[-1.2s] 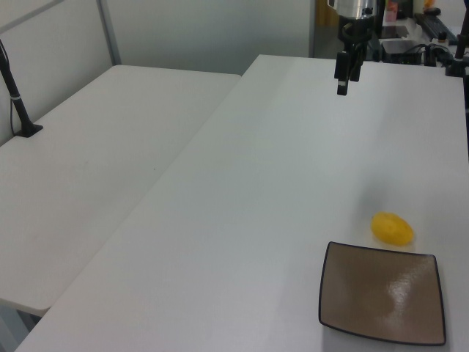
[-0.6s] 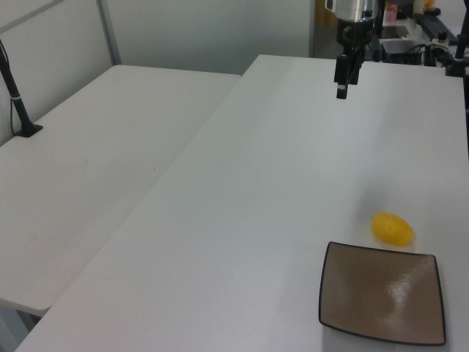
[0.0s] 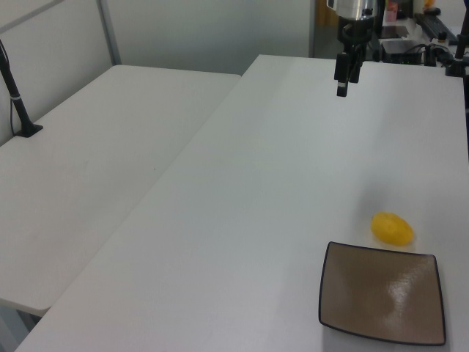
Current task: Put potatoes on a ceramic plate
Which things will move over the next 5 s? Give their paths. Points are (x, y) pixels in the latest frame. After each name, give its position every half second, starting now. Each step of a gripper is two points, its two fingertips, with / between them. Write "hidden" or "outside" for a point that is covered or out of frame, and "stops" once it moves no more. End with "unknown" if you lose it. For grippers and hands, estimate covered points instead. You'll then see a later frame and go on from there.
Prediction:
yellow potato: (392, 229) (392, 229) (392, 229) (392, 229) (392, 229) (392, 229) (392, 229) (392, 229) (392, 227) (382, 219) (364, 209)
gripper: (353, 83)/(342, 96) (356, 90)/(340, 101) (357, 112)/(334, 123) (366, 138)/(345, 153) (375, 163)/(357, 181) (385, 181)/(370, 202) (388, 200)/(376, 223) (392, 208)/(380, 232) (393, 219)/(385, 237) (383, 209)/(373, 226) (366, 201)/(354, 216)

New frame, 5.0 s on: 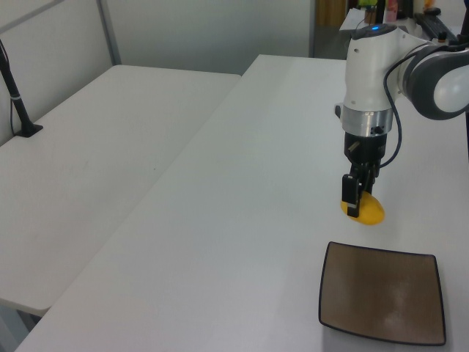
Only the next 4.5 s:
yellow potato: (363, 208) (369, 235) (378, 277) (382, 297) (370, 275) (372, 282) stops
gripper: (365, 200)/(354, 215) (372, 230)/(363, 247) (370, 240)/(359, 261) (368, 235)/(355, 257) (356, 206)/(346, 230) (349, 126)/(343, 147) (350, 90)/(339, 108) (351, 73)/(340, 86) (352, 73)/(340, 86) (355, 74)/(344, 87)

